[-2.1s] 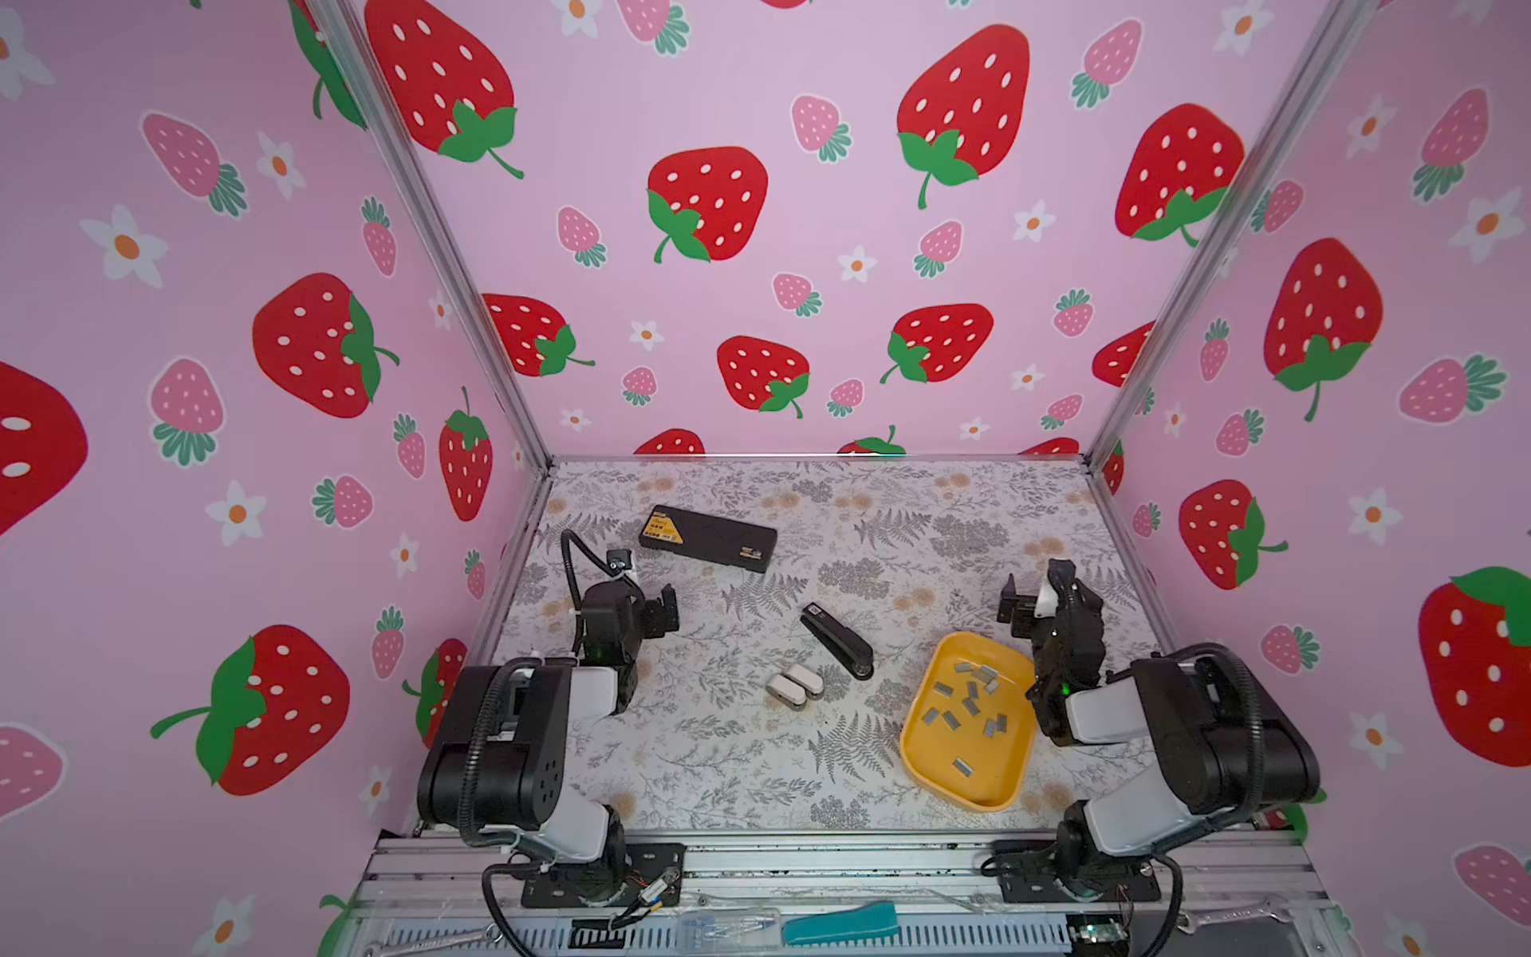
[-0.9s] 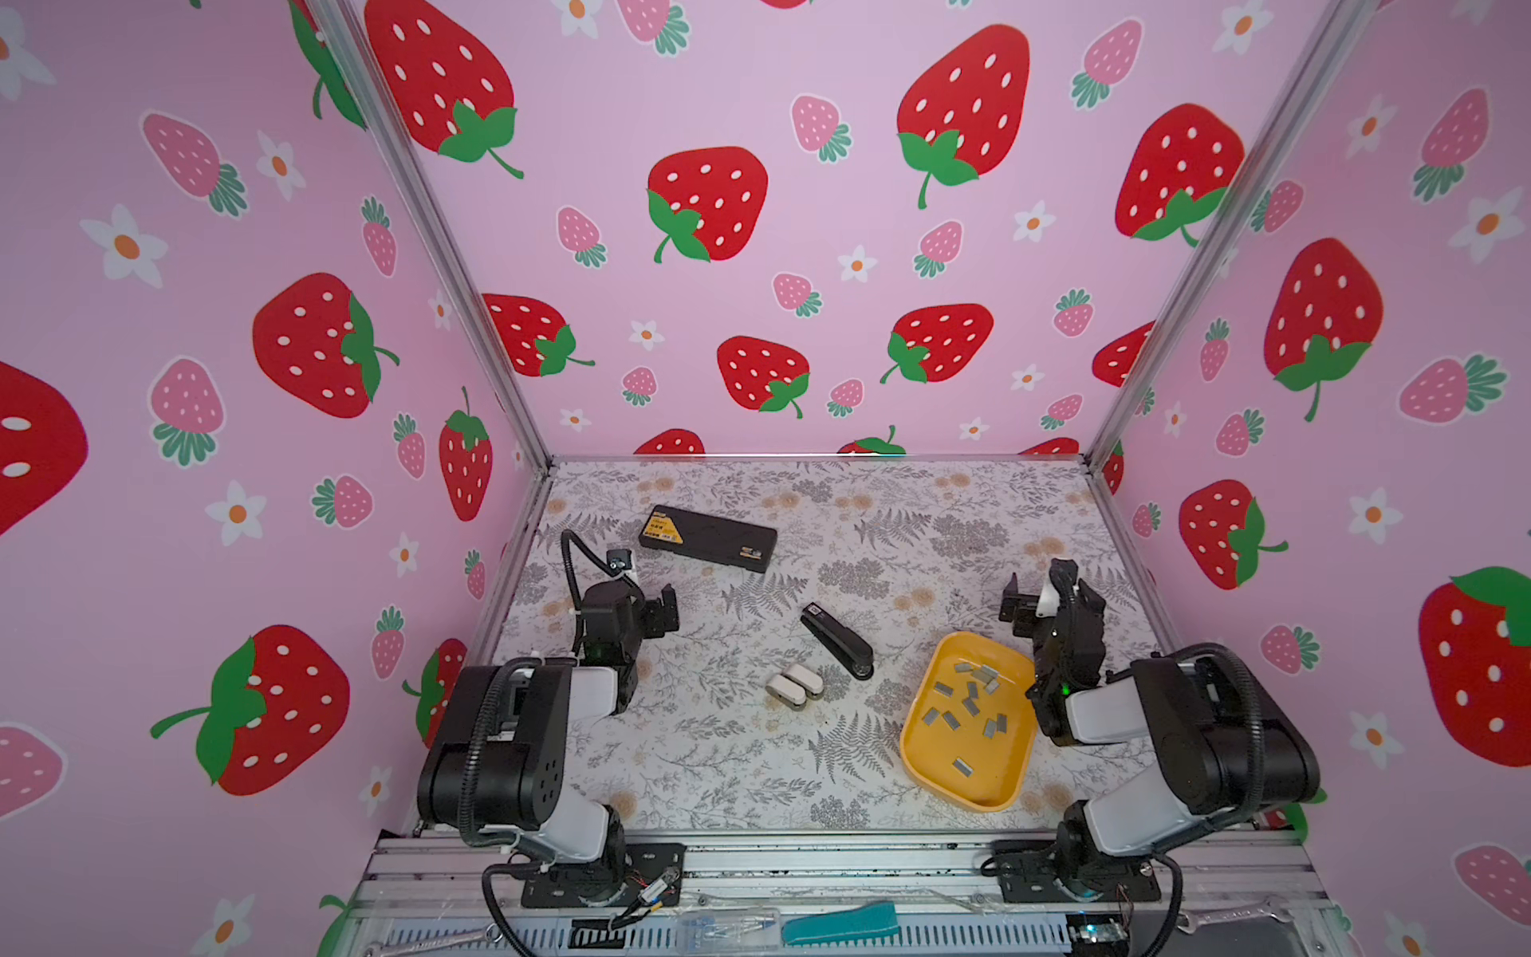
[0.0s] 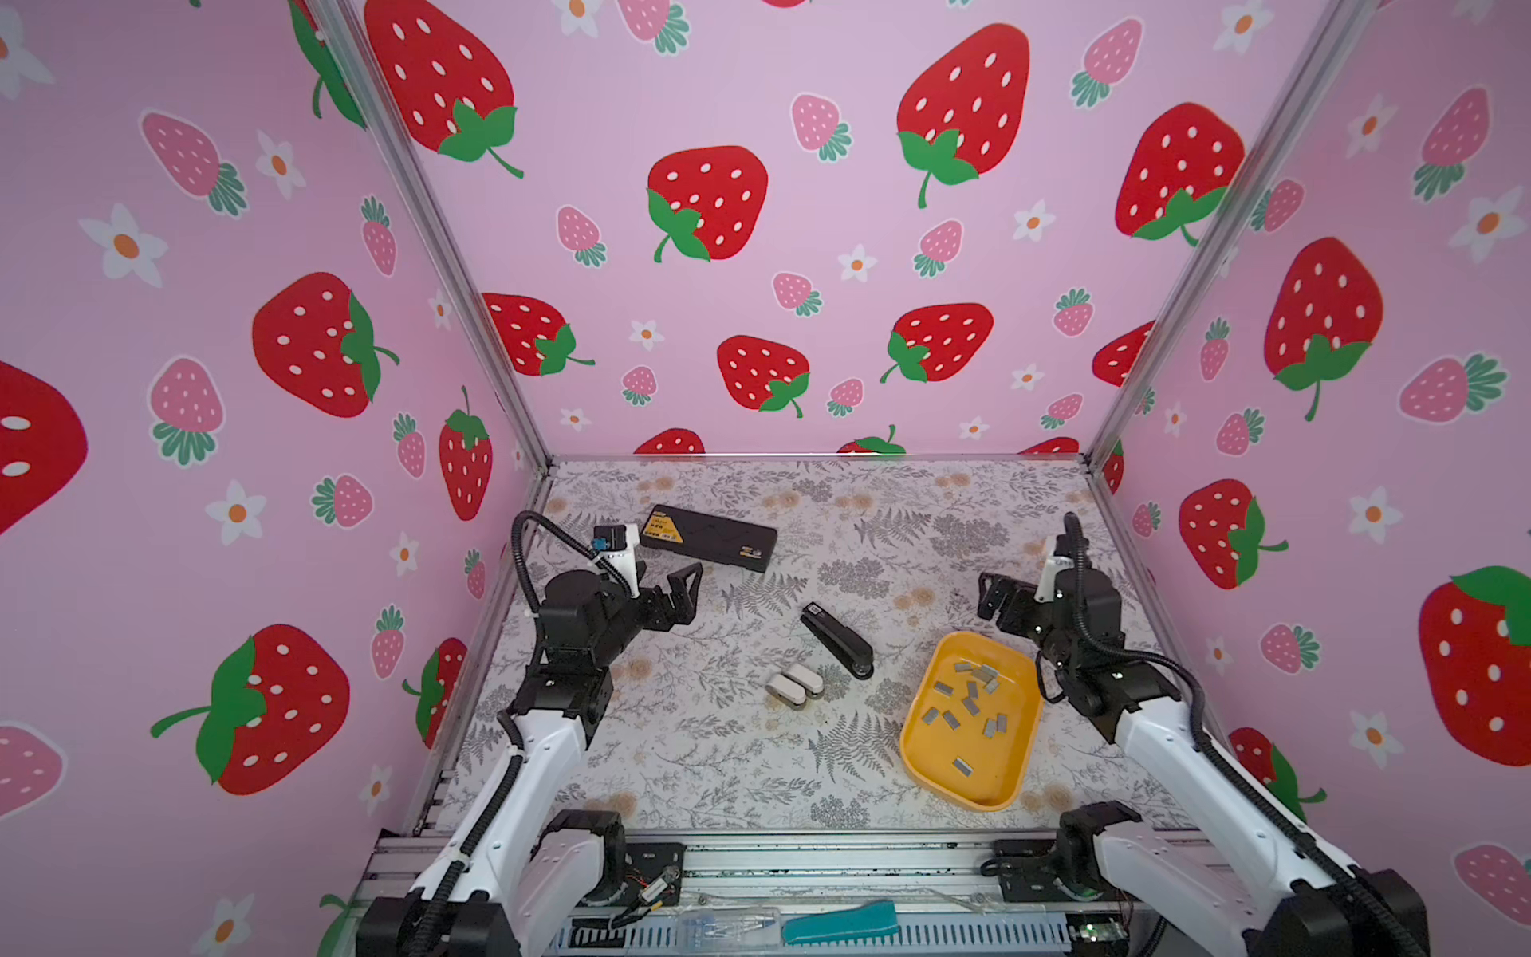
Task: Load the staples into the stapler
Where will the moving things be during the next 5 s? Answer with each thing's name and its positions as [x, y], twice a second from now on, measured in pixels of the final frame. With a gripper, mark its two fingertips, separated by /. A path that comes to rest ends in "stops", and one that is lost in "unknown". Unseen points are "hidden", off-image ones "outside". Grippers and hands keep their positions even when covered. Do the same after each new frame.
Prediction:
yellow tray of staples: [971, 718] [971, 718] [971, 718] [972, 707] [973, 696] [974, 694] [974, 694] [973, 693] [966, 679] [966, 668] [976, 660]
left gripper: [701, 565]/[646, 562] [672, 591]/[622, 598] [682, 622]/[632, 624] [682, 621]/[632, 624] [682, 620]/[632, 624] [688, 615]/[636, 620] [698, 603]/[648, 611] [762, 602]/[714, 590] [777, 595]/[732, 582] [801, 622]/[770, 596] [818, 644]/[806, 610]
right gripper: [983, 574]/[1031, 574] [964, 658]/[1000, 651] [969, 668]/[993, 658] [961, 641]/[983, 635] [954, 615]/[973, 612] [940, 594]/[970, 592] [927, 582]/[970, 582] [913, 628]/[951, 618] [907, 605]/[940, 600] stops

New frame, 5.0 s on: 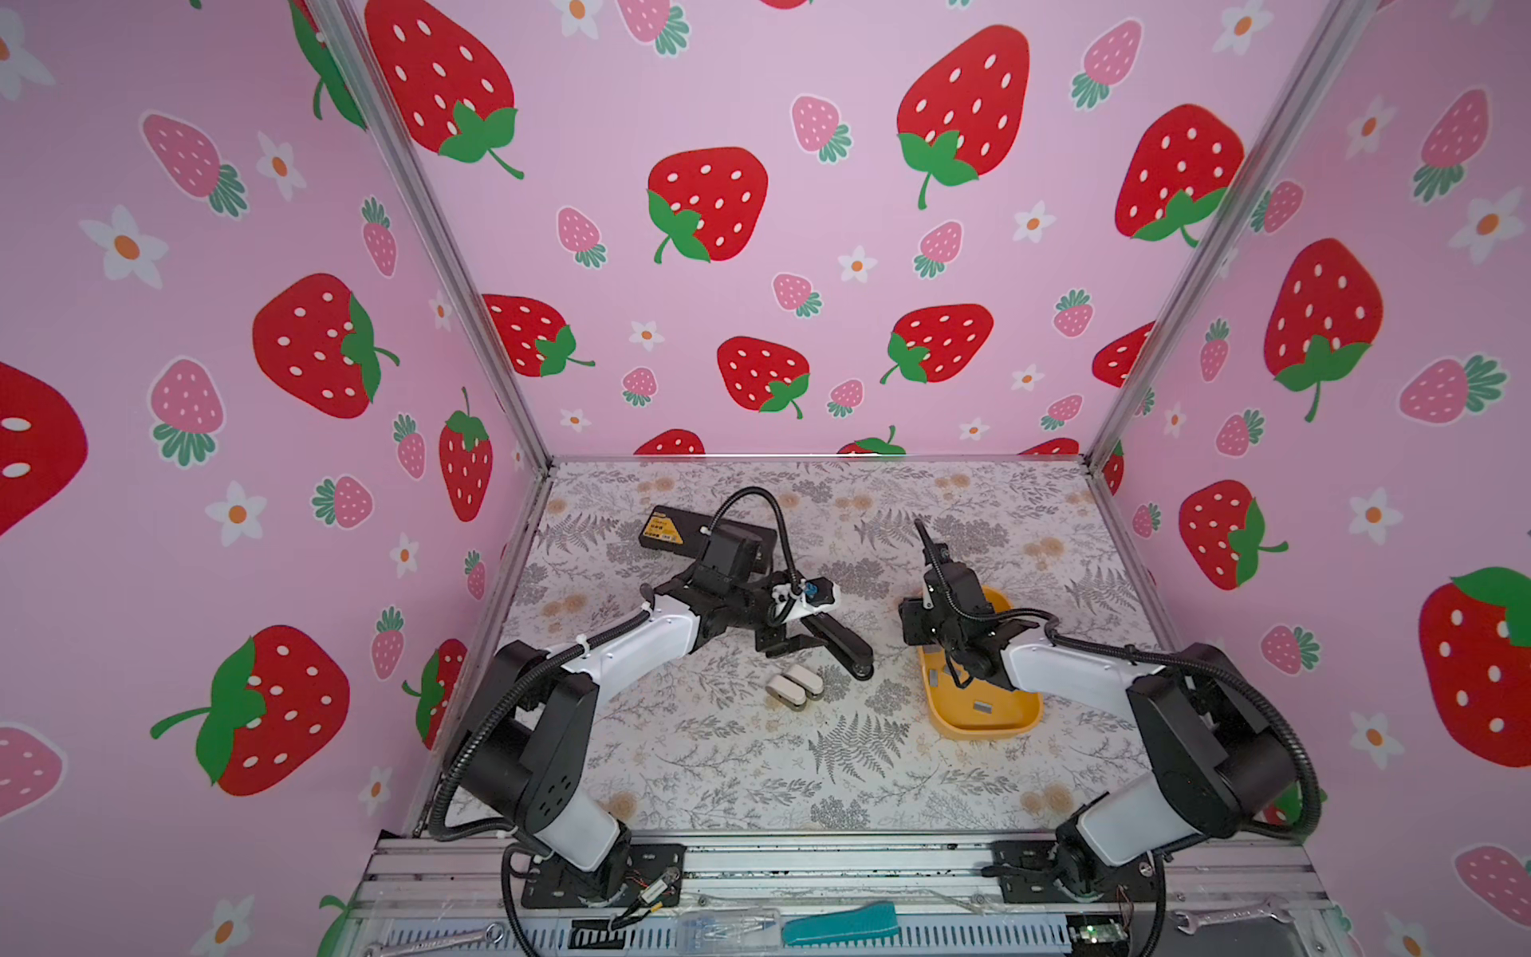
left gripper: [818, 644]/[806, 610] [830, 660]/[835, 632] [826, 654]/[836, 636] [827, 644]/[836, 628] [824, 634]/[831, 617] [819, 634]/[814, 613] stops
right gripper: [904, 603]/[938, 598] [931, 581]/[974, 581] [957, 591]/[1002, 595] [955, 587]/[1002, 591] [944, 577]/[992, 581] [929, 557]/[975, 553] [904, 564]/[943, 556] [877, 578]/[907, 566] [858, 587]/[881, 575] [857, 590]/[870, 580] [860, 602]/[870, 595]

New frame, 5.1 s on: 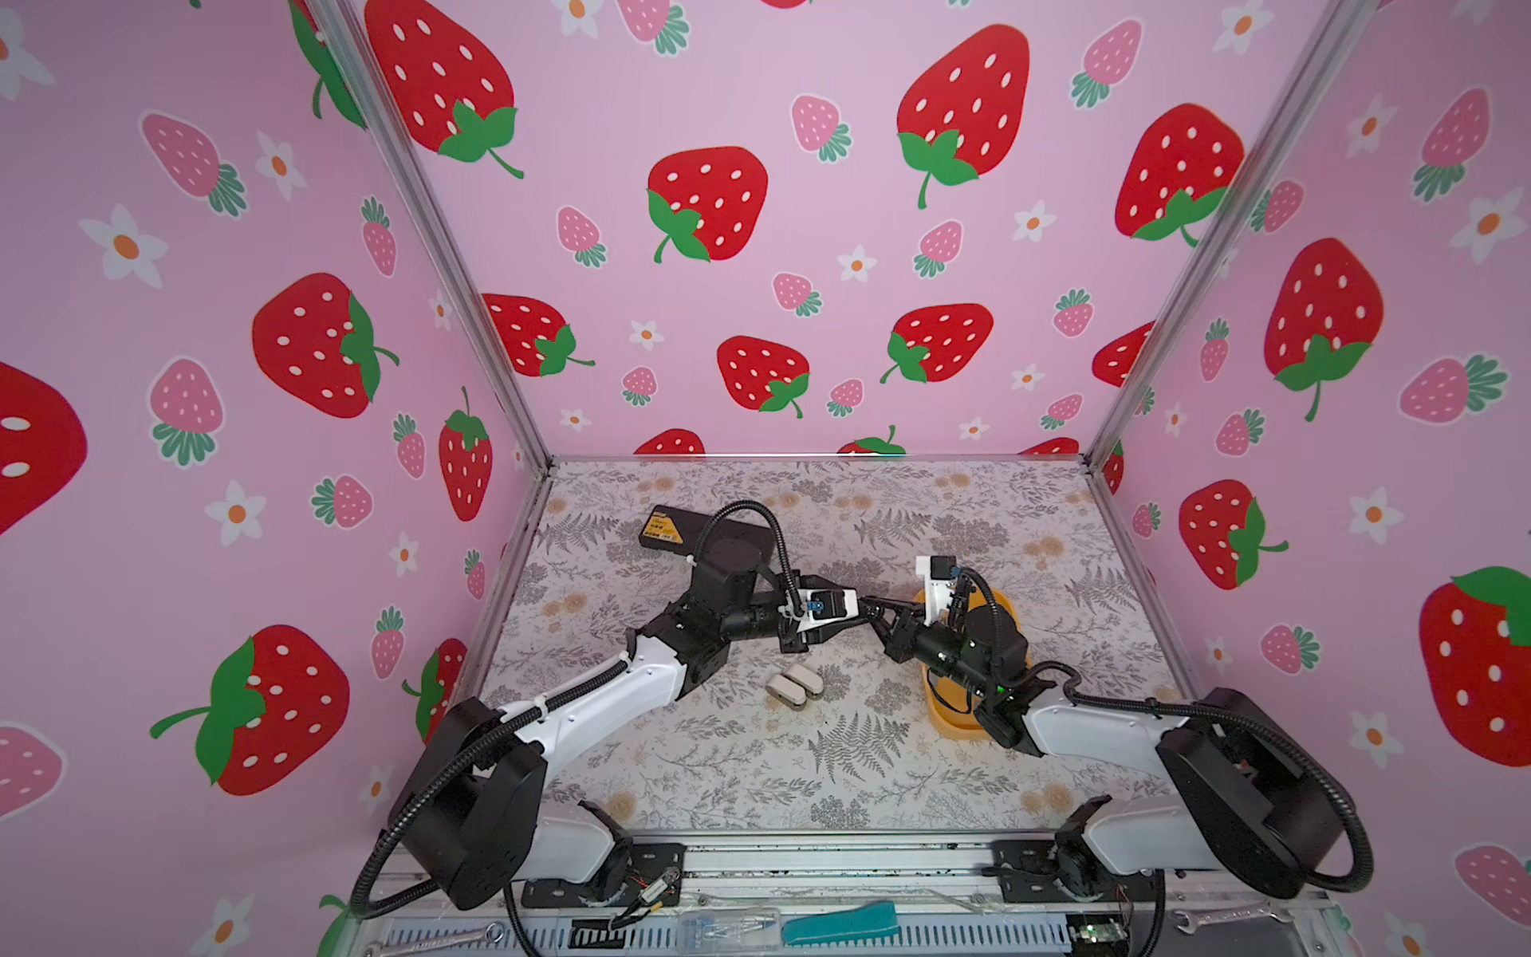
left gripper: [811, 639]/[806, 615] [815, 641]/[809, 617] [819, 642]/[812, 618] [815, 637]/[808, 614] [797, 633]/[789, 612] [783, 631]/[776, 609] [783, 631]/[776, 610] [781, 640]/[778, 619] stops
right gripper: [861, 605]/[871, 598] [864, 606]/[873, 599] [867, 606]/[876, 599] [864, 598]/[873, 591] [862, 590]/[872, 581] [872, 588]/[882, 576] [884, 588]/[898, 572] [888, 623]/[903, 592] [856, 637]/[864, 612] [841, 641]/[847, 623] [831, 639]/[836, 624]

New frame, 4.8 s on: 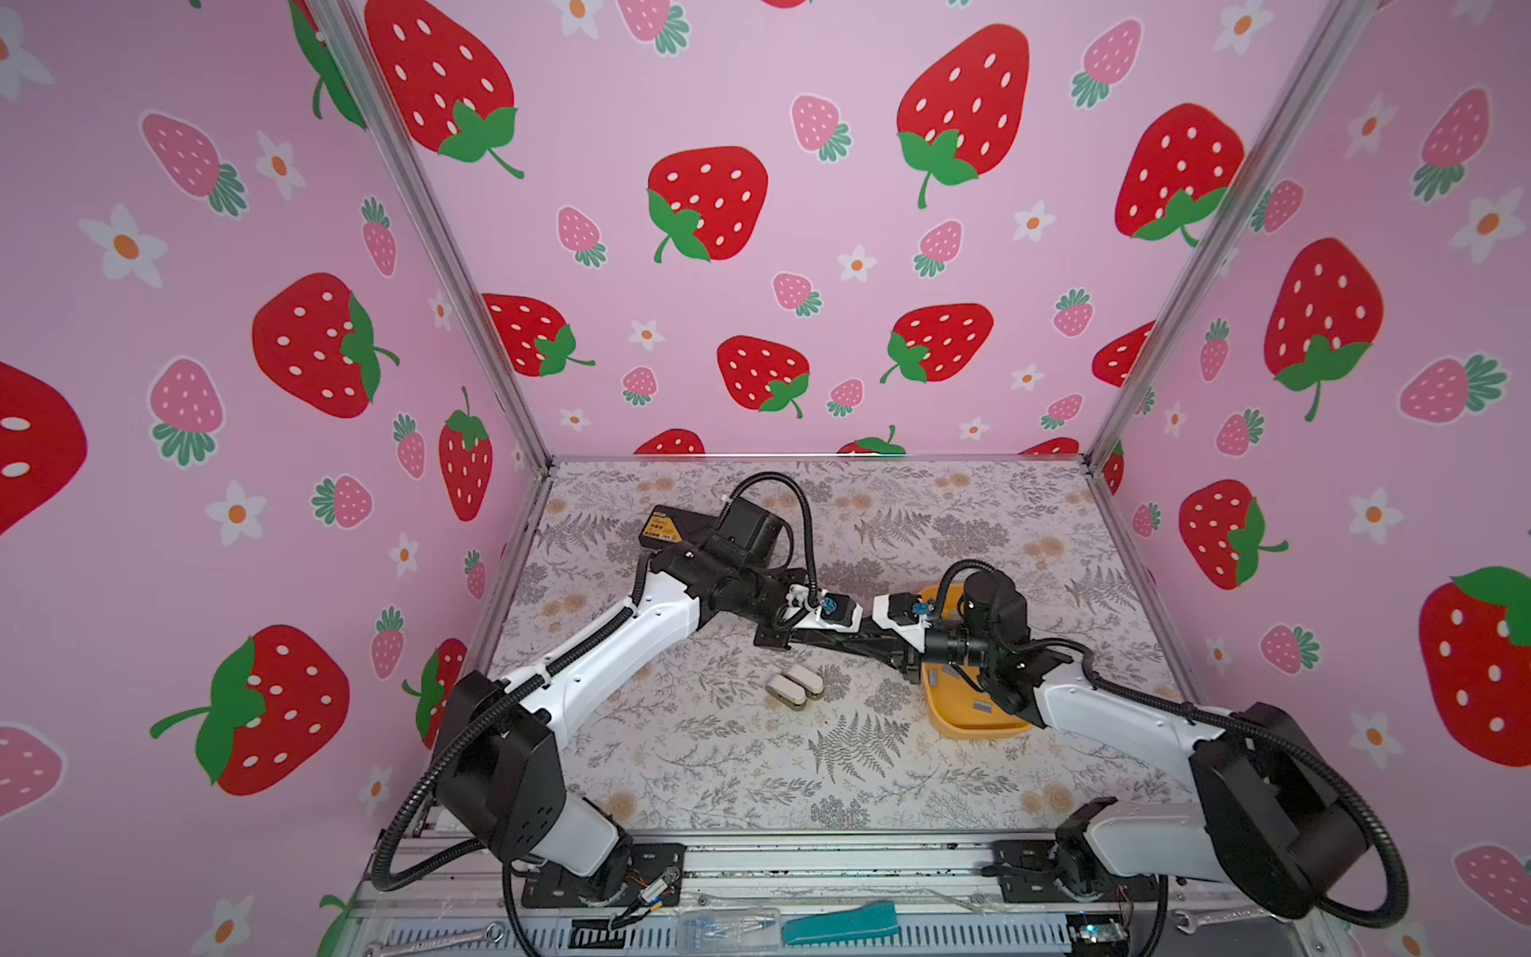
black stapler: [820, 634] [809, 622] [801, 622] [797, 618] [799, 622] [803, 615] [809, 617] [825, 589] [836, 580] [834, 593] [828, 596]
left gripper: [792, 641]/[794, 620] [775, 629]/[777, 608] [770, 632]/[773, 608] [767, 621]/[769, 598] [786, 606]/[788, 585] [768, 595]/[766, 572] [746, 558]/[733, 522] [743, 529]/[709, 507] [734, 543]/[685, 537] [720, 574]/[667, 572] [724, 581]/[671, 579]
right gripper: [835, 644]/[840, 629] [825, 632]/[830, 617] [809, 632]/[813, 617] [806, 632]/[811, 618] [820, 636]/[824, 622] [841, 640]/[847, 626] [862, 646]/[869, 632] [876, 630]/[885, 615] [867, 623]/[879, 612] [846, 630]/[861, 624] [834, 634]/[851, 629]

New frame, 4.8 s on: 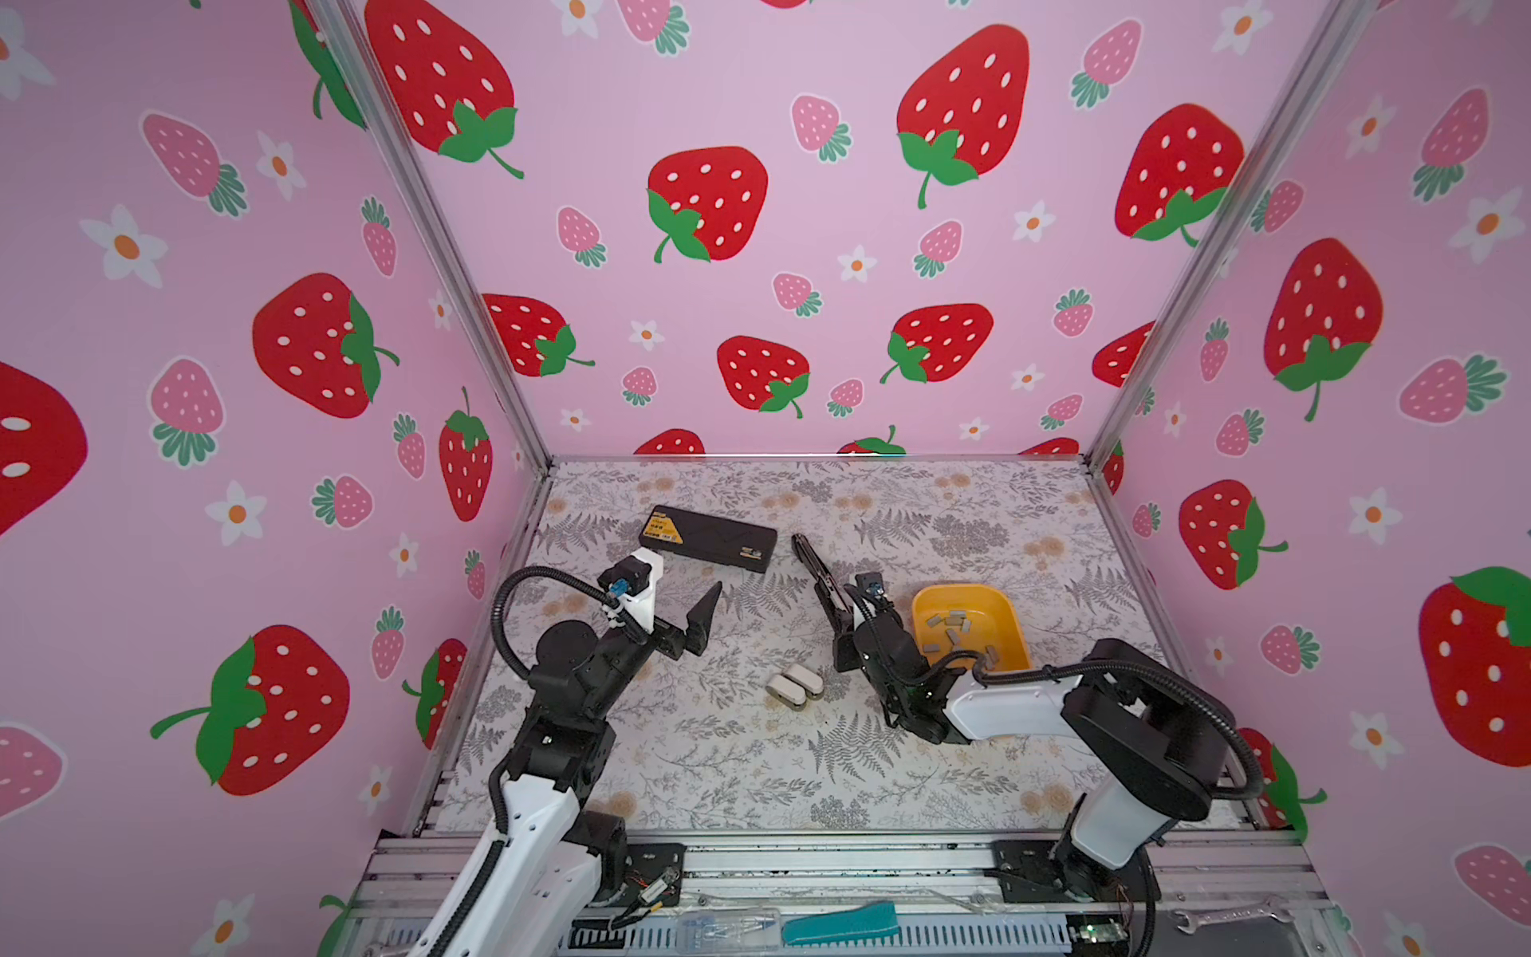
left gripper: [720, 581]/[667, 581] [730, 581]/[677, 577] [736, 580]/[683, 575] [747, 578]/[694, 571] [764, 571]/[718, 554] [779, 546]/[736, 524] [797, 522]/[747, 508] [823, 560]/[776, 544] [822, 664]/[804, 632] [811, 702]/[817, 667] [801, 698]/[816, 672]
right gripper: [835, 632]/[852, 627] [832, 636]/[849, 632] [839, 635]/[857, 630] [847, 604]/[875, 600] [891, 566]/[933, 564] [949, 570]/[996, 570] [972, 585]/[1020, 590] stops

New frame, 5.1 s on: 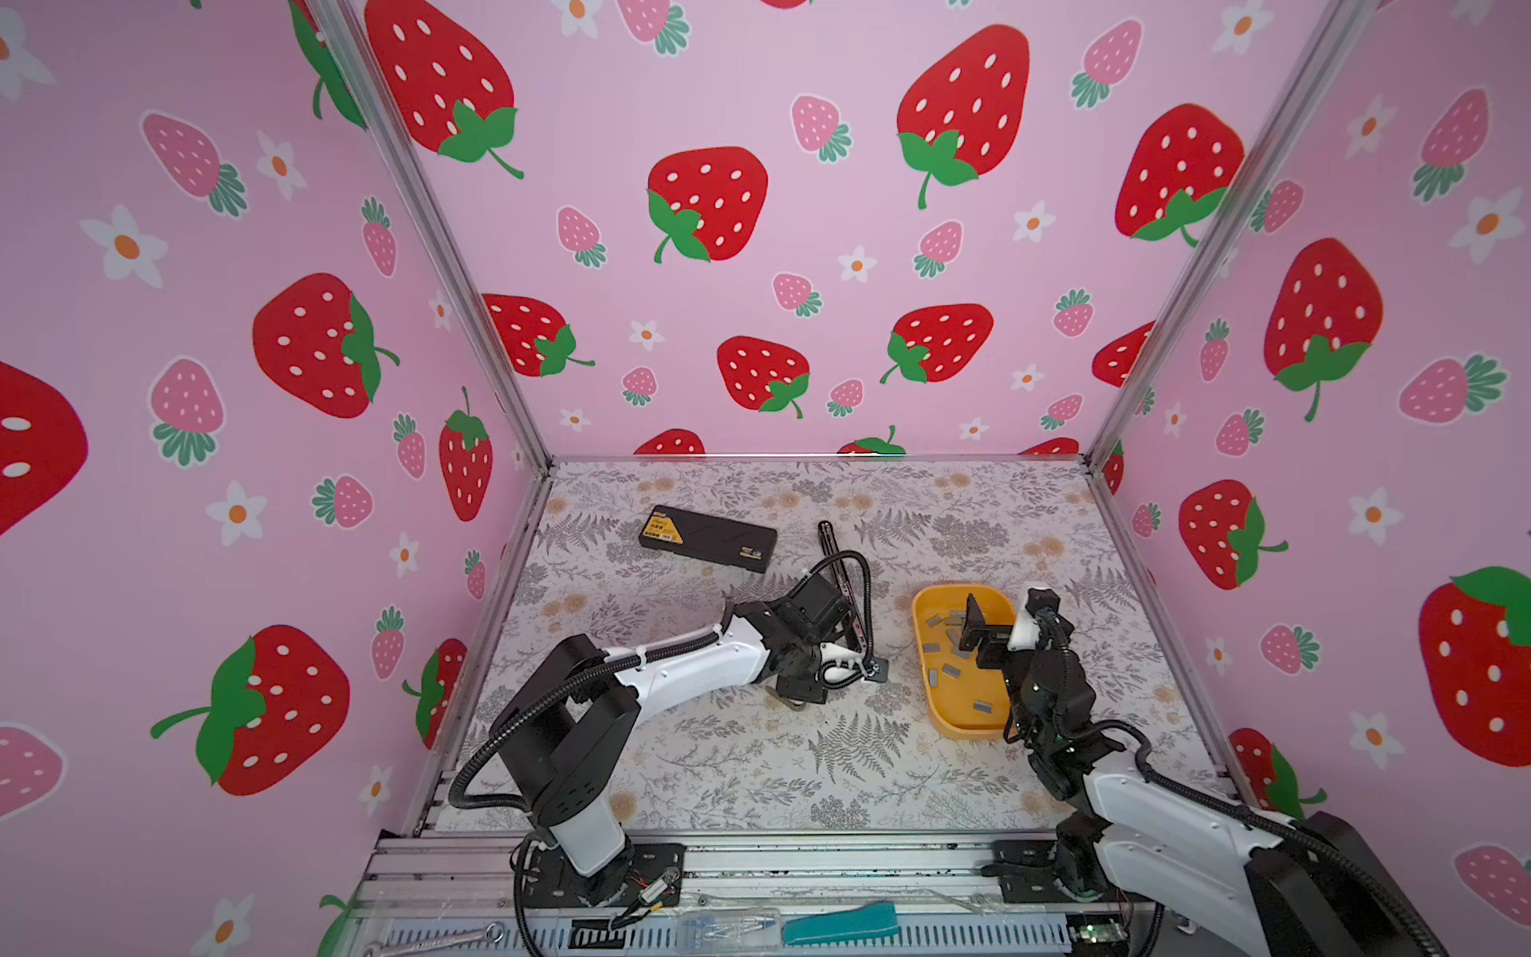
small pink stapler: hidden hidden hidden hidden hidden hidden hidden [801, 597] [812, 624] [824, 652] [830, 647]
left gripper: [799, 696]/[816, 672] [799, 693]/[815, 672] [799, 690]/[813, 672] [799, 689]/[813, 672] [799, 689]/[813, 672] [799, 689]/[813, 672] [802, 635]/[800, 617] [807, 609]/[795, 590] [815, 635]/[803, 616] [825, 661]/[813, 642] [830, 658]/[818, 639]
right gripper: [971, 596]/[1019, 601] [971, 596]/[1019, 601] [971, 596]/[1019, 601] [971, 596]/[1019, 601] [971, 596]/[1019, 601] [971, 596]/[1019, 601] [958, 579]/[1009, 578] [919, 574]/[970, 564] [869, 577]/[915, 557] [856, 577]/[896, 558] [844, 587]/[882, 568]

